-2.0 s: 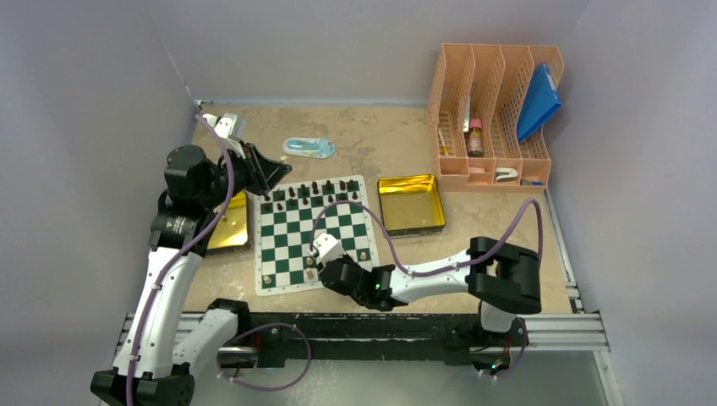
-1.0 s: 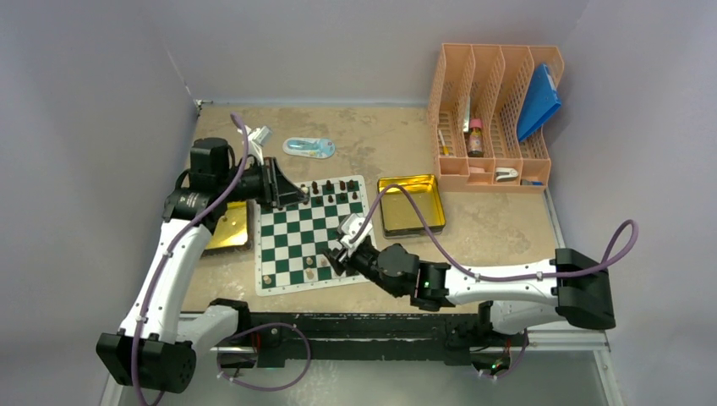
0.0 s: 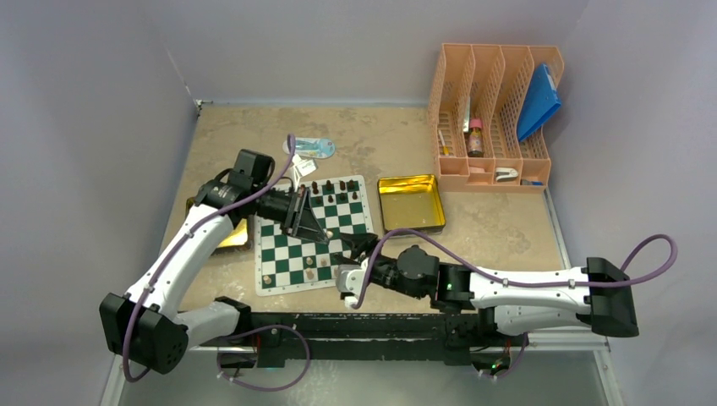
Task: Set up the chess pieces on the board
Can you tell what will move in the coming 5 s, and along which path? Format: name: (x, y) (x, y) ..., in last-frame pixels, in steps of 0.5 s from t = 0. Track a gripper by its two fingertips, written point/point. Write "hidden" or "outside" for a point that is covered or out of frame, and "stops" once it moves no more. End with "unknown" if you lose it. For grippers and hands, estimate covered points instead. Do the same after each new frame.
light wooden pawn: (328, 234) hidden hidden (317, 239) (314, 231) (311, 225) (311, 225) hidden hidden hidden (296, 247)
robot's left gripper: (328, 240)/(329, 240) (329, 244)/(330, 244) (328, 242)/(329, 242) (326, 211)/(329, 213) (314, 204)/(319, 207) (310, 213)/(315, 215) (310, 216)/(315, 218) (311, 219)/(316, 221) (315, 224)/(318, 225) (316, 225)/(317, 225) (303, 230)/(304, 230)
robot's right gripper: (333, 255)/(336, 236) (324, 250)/(324, 235) (325, 241)/(325, 240) (316, 244)/(317, 243) (308, 228)/(309, 227) (309, 228)/(310, 227) (310, 228)/(310, 227) (310, 229)/(311, 228) (313, 229)/(314, 228) (311, 232)/(318, 223) (334, 231)/(357, 203)

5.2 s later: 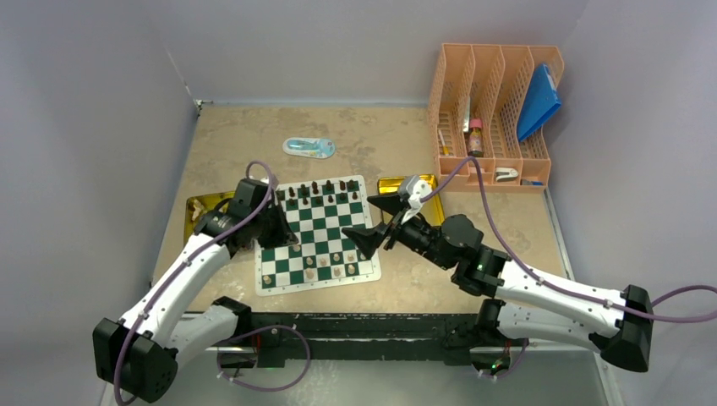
light wooden pawn: (296, 247) (292, 260) stops
robot's left gripper: (295, 240)/(297, 240) (292, 255)/(293, 254) (292, 253)/(293, 252) (294, 257)/(295, 257) (292, 261)/(298, 258) (288, 242)/(296, 239) (263, 210)/(271, 205) (220, 199)/(224, 196) (219, 213)/(225, 209) (219, 217)/(227, 213) (225, 217)/(229, 215)

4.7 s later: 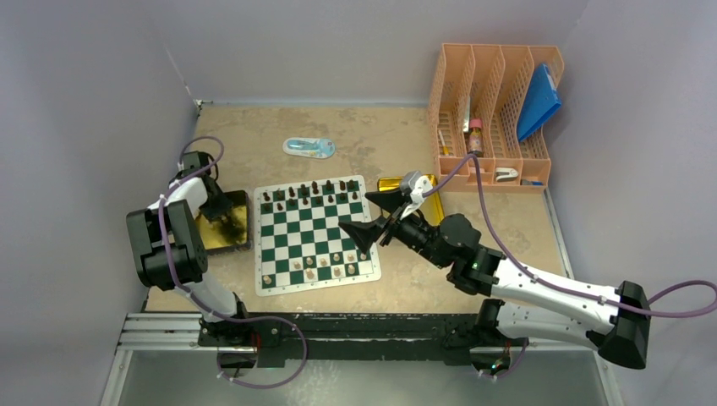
short light wooden chess piece: hidden hidden hidden hidden (294, 193) (307, 212) hidden hidden hidden (319, 227) (318, 225)
robot's left gripper: (221, 218)/(227, 214) (223, 212)/(226, 210) (232, 199)/(236, 197) (272, 176)/(275, 176) (295, 191)/(297, 191) (307, 218)/(309, 218) (318, 242)/(319, 242) (320, 245)/(321, 245) (316, 212)/(322, 214) (308, 199)/(315, 203) (309, 208)/(316, 210)
robot's right gripper: (340, 220)/(364, 194) (343, 219)/(367, 192) (343, 221)/(366, 196) (335, 215)/(360, 194) (335, 218)/(356, 188) (339, 236)/(340, 211) (328, 246)/(323, 225) (320, 246)/(317, 237) (322, 240)/(322, 238) (320, 232)/(321, 230) (318, 228)/(319, 227)

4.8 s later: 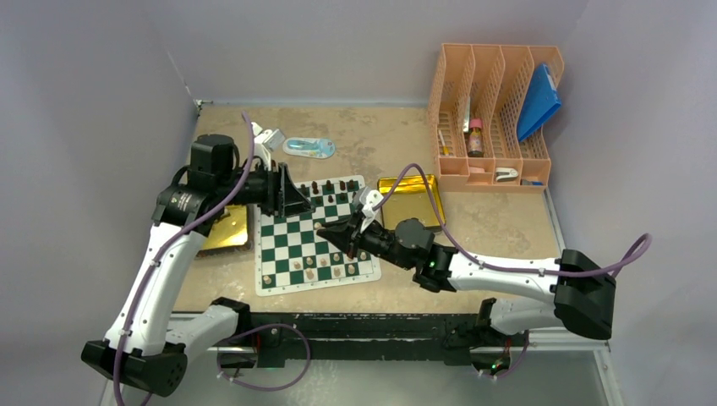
robot's left gripper: (308, 203)/(315, 207) (314, 216)/(319, 218) (318, 219)/(320, 220) (318, 218)/(320, 219) (327, 210)/(330, 211) (356, 231)/(358, 233) (367, 257)/(370, 259) (366, 259)/(369, 261) stops
robot's right gripper: (319, 228)/(320, 227) (317, 225)/(318, 223) (317, 224)/(317, 223) (314, 232)/(330, 213) (388, 201)/(416, 182) (422, 188)/(452, 177) (431, 192)/(460, 181) (429, 195)/(458, 184) (428, 195)/(457, 184) stops

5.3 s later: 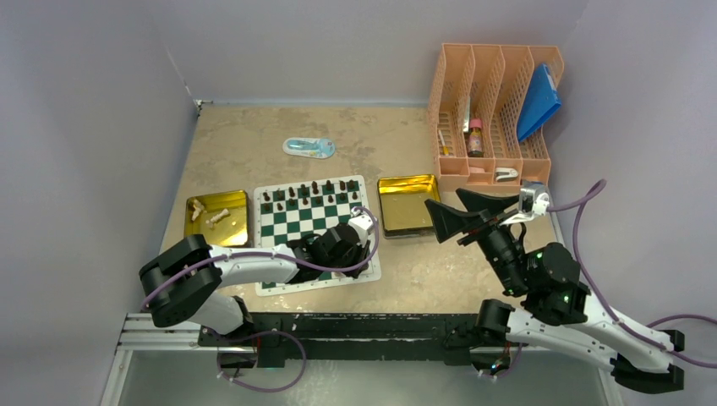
robot's left gripper: (365, 263)/(367, 265) (364, 263)/(369, 266) (366, 259)/(372, 263) (356, 228)/(375, 236) (283, 197)/(304, 188) (218, 200)/(223, 184) (220, 218)/(220, 208) (218, 223)/(218, 214) (218, 220)/(217, 208) (222, 220)/(221, 211) (226, 221)/(225, 217)
robot's right gripper: (426, 198)/(455, 188) (425, 200)/(454, 189) (419, 202)/(447, 191) (402, 209)/(429, 197) (383, 216)/(410, 203) (379, 217)/(404, 201) (372, 216)/(399, 200) stops

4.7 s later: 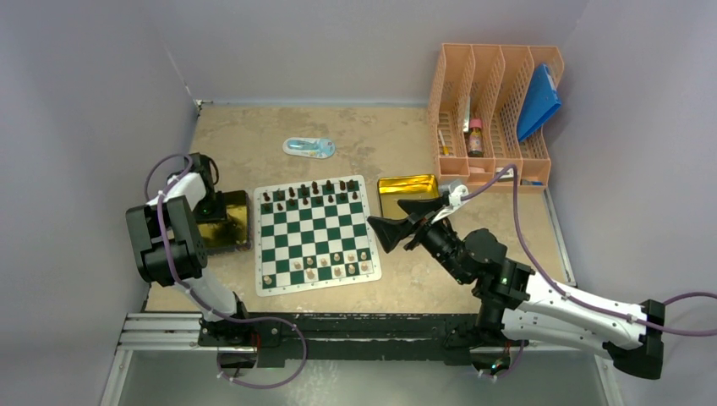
tall light wooden chess piece: hidden hidden hidden hidden hidden (329, 187) hidden (334, 206) (335, 215) (329, 238) hidden
robot's left gripper: (224, 222)/(223, 214) (226, 222)/(225, 217) (203, 196)/(203, 191) (239, 158)/(242, 155) (311, 175)/(315, 177) (330, 196)/(333, 200) (334, 203)/(336, 208) (334, 204)/(337, 211) (315, 194)/(328, 211) (264, 167)/(295, 170) (241, 161)/(273, 169)
robot's right gripper: (369, 216)/(397, 200) (374, 215)/(400, 199) (363, 219)/(390, 204) (342, 218)/(371, 202) (331, 190)/(357, 177) (332, 188)/(342, 182) (330, 196)/(340, 191) (337, 197)/(340, 195) (341, 200)/(344, 198) (323, 232)/(326, 230) (321, 255)/(324, 252)

